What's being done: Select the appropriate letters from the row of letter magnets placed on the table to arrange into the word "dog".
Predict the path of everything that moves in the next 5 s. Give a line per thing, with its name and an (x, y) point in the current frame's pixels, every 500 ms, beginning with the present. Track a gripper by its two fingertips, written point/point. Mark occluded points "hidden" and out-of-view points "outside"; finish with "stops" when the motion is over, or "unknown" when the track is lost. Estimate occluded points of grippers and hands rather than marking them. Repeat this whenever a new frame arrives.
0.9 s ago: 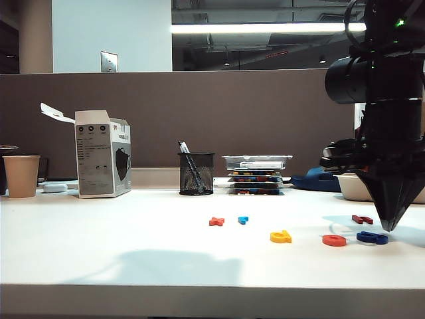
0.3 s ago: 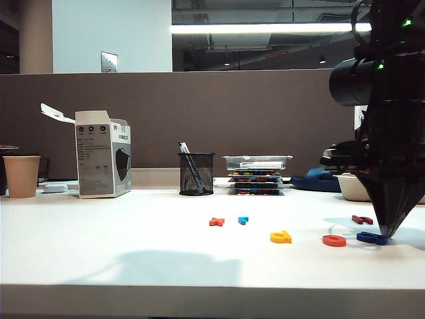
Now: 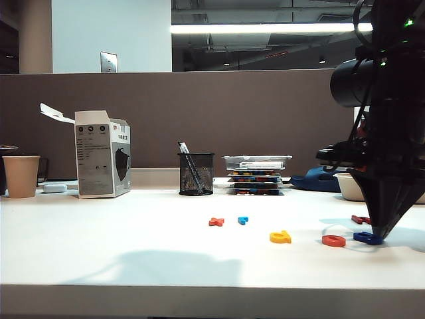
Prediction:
robot's right gripper: (380, 239)/(380, 239) (387, 240)/(387, 240) outside (404, 94)/(405, 94) outside outside outside outside outside outside outside

